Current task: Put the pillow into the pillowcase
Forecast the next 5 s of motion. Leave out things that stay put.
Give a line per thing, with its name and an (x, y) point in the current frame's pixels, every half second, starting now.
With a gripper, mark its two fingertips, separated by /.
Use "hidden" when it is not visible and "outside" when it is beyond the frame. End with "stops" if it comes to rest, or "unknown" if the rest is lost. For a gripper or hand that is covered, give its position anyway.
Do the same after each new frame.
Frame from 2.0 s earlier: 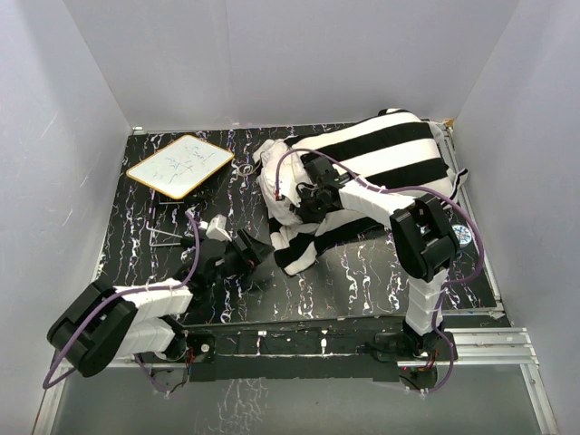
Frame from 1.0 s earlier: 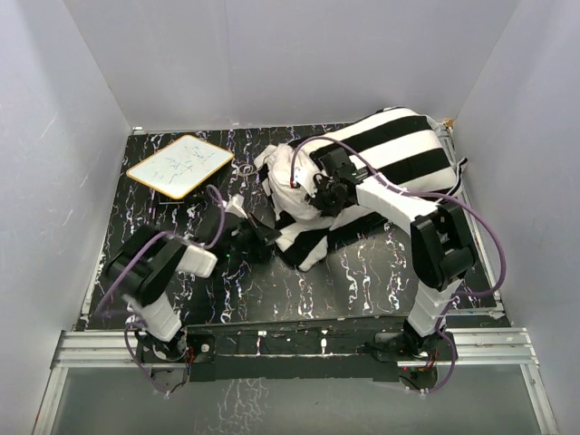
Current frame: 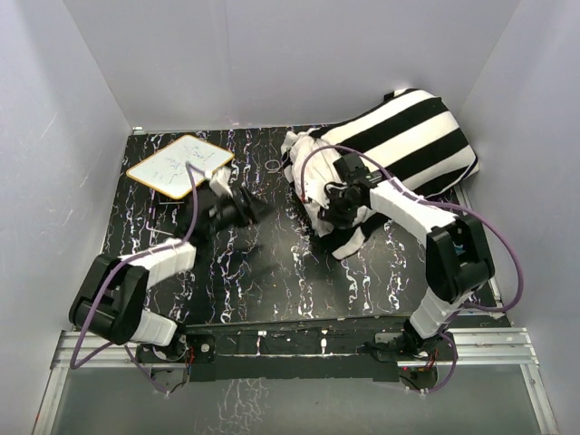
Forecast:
white pillow: (379, 158) (377, 160) (364, 168) (333, 184) (312, 194) (308, 192) (304, 189) (303, 189) (294, 182) (276, 174) (275, 174)
black and white striped pillowcase: (393, 158) (393, 158) (373, 163) (322, 176) (289, 184) (287, 184) (284, 185) (283, 187) (275, 179) (257, 171) (256, 170)
yellow-framed whiteboard: (180, 167) (180, 167) (180, 167) (180, 167) (180, 167) (180, 167) (180, 167) (180, 167) (177, 165) (161, 158) (160, 158)
robot's left gripper: (261, 210)/(276, 206) (271, 141)/(289, 149) (308, 164)/(312, 168) (314, 236)/(315, 237) (343, 264)/(352, 276) (318, 243)/(326, 263) (358, 220)/(364, 256) (379, 218)/(374, 250) (364, 202)/(365, 205) (338, 180)/(340, 182) (337, 182)/(338, 184)
robot's right gripper: (334, 226)/(336, 212) (365, 191)/(382, 169) (367, 187)/(377, 182) (353, 203)/(354, 200) (356, 171)/(367, 152) (373, 234)/(381, 203) (411, 213)/(429, 198) (408, 218)/(426, 216) (403, 219)/(420, 216) (356, 229)/(368, 221) (341, 228)/(345, 200)

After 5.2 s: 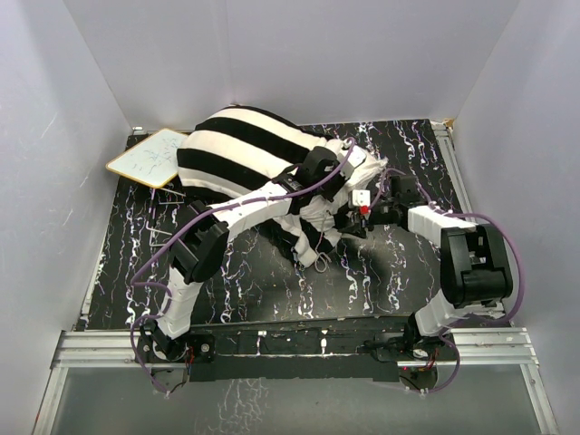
white pillow: (275, 174) (274, 175) (272, 176) (266, 177) (265, 177) (262, 176) stops
black and white striped pillowcase: (256, 170) (254, 171) (251, 171) (248, 171) (247, 171) (246, 171) (244, 170) (243, 170) (237, 170) stops
robot's left gripper: (337, 182)/(339, 184) (336, 182)/(338, 184) (322, 193)/(324, 195) (313, 210)/(315, 212) (313, 211)/(314, 213) (313, 212)/(314, 214) (309, 214)/(310, 216) (305, 216)/(307, 219) (298, 207)/(309, 218) (297, 181)/(316, 201) (319, 189)/(327, 217)
robot's right gripper: (337, 230)/(337, 210) (333, 219)/(333, 214) (333, 238)/(332, 236) (335, 209)/(334, 206) (332, 251)/(323, 232) (316, 248)/(310, 235) (308, 242)/(306, 239) (325, 269)/(323, 267) (325, 244)/(320, 234) (367, 210)/(374, 191) (369, 206)/(381, 202)

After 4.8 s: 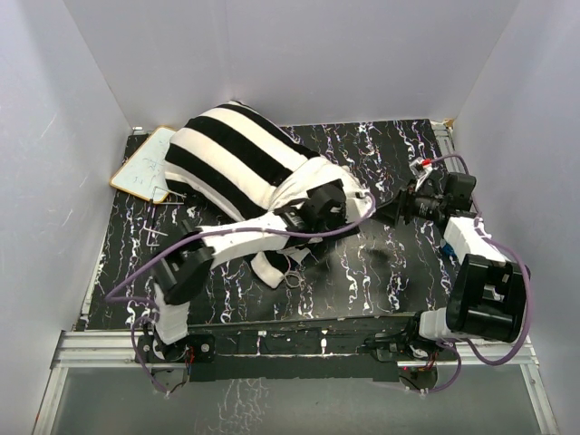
white pillow: (260, 179) (259, 178) (253, 167) (253, 167) (253, 167) (253, 167) (249, 171) (248, 171) (248, 169) stops
robot's left gripper: (323, 192)/(335, 223) (318, 189)/(319, 192) (308, 168)/(310, 171) (309, 172)/(311, 175) (309, 174)/(311, 177) (310, 177)/(312, 180) (305, 181)/(307, 184) (302, 187)/(304, 189) (303, 177)/(305, 180) stops
robot's right gripper: (369, 212)/(379, 205) (354, 204)/(369, 209) (329, 205)/(337, 219) (316, 204)/(322, 216) (315, 216)/(317, 219) (307, 211)/(307, 212) (314, 204)/(314, 205) (317, 195)/(322, 196) (319, 208)/(329, 221) (310, 207)/(317, 222) (300, 205)/(301, 207)

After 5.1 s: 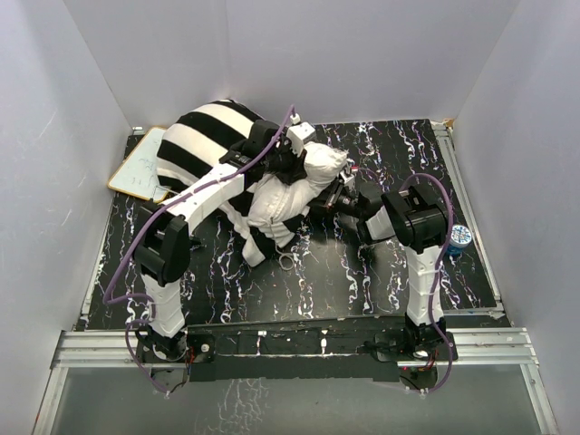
white pillow: (247, 164) (246, 160) (244, 167) (244, 174) (251, 176) stops
robot's left gripper: (302, 172)/(304, 174) (298, 156)/(301, 158) (297, 185)/(300, 187) (295, 188)/(300, 192) (272, 173)/(283, 176) (260, 189)/(272, 191) (257, 192)/(269, 193) (251, 197)/(264, 199) (249, 200)/(262, 202) (224, 236)/(240, 235) (229, 269)/(248, 263)
robot's right gripper: (301, 200)/(301, 201) (303, 184)/(303, 185) (301, 184)/(300, 185) (328, 182)/(327, 181) (328, 161)/(327, 163) (326, 152)/(326, 155) (325, 150)/(325, 152) (325, 151)/(325, 154) (325, 153)/(325, 156) (315, 178)/(321, 154) (286, 254)/(270, 221)

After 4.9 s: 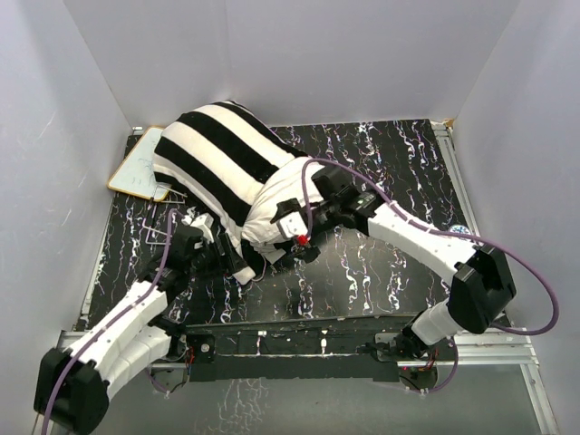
white pillow: (251, 176) (251, 176) (241, 160) (241, 167) (251, 178) (247, 178) (242, 177) (238, 176) stops
black and white striped pillowcase: (226, 170) (226, 170) (228, 159) (227, 165) (229, 173) (229, 175) stops
robot's left gripper: (226, 268)/(246, 263) (252, 257)/(254, 257) (265, 225)/(266, 224) (264, 245)/(266, 244) (260, 273)/(261, 273) (263, 267)/(265, 266) (285, 259)/(293, 259) (259, 215)/(277, 221) (259, 201)/(272, 207) (264, 196)/(266, 197) (307, 190)/(309, 191)
robot's right gripper: (287, 256)/(271, 221) (267, 228)/(266, 223) (266, 186)/(268, 182) (266, 224)/(269, 206) (293, 216)/(288, 182) (279, 206)/(279, 203) (279, 203)/(281, 200) (284, 207)/(285, 204) (285, 207)/(286, 204) (285, 207)/(286, 204) (289, 192)/(290, 191)

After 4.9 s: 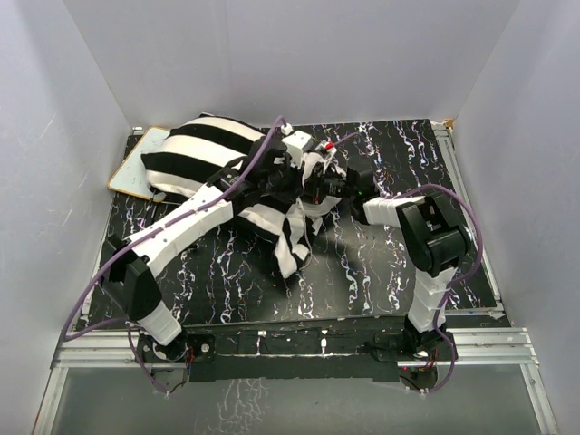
white pillow: (238, 172) (238, 177) (238, 181) (241, 182) (241, 182) (241, 180) (252, 174) (296, 172) (265, 208) (255, 218) (253, 219)
black and white striped pillowcase: (227, 177) (227, 180) (228, 183) (228, 185) (228, 186) (229, 183) (240, 179) (287, 179) (254, 211) (243, 222) (240, 224)
thin metal wire stand: (167, 224) (167, 224) (167, 224) (167, 224) (167, 224) (167, 224) (167, 224) (162, 223) (132, 217) (123, 212) (122, 210)
robot's left gripper: (304, 192)/(306, 193) (313, 229)/(315, 229) (295, 214)/(314, 224) (294, 160)/(318, 174) (290, 158)/(303, 167) (292, 161)/(294, 162) (318, 140)/(321, 141) (359, 137)/(361, 137) (340, 205)/(344, 207) (311, 175)/(334, 183) (299, 175)/(311, 182)
robot's right gripper: (288, 193)/(289, 191) (287, 214)/(288, 213) (316, 207)/(322, 193) (345, 186)/(360, 177) (329, 191)/(341, 191) (323, 183)/(326, 183) (322, 163)/(323, 164) (353, 139)/(355, 138) (332, 201)/(334, 200) (330, 207)/(332, 206) (330, 208)/(331, 207)

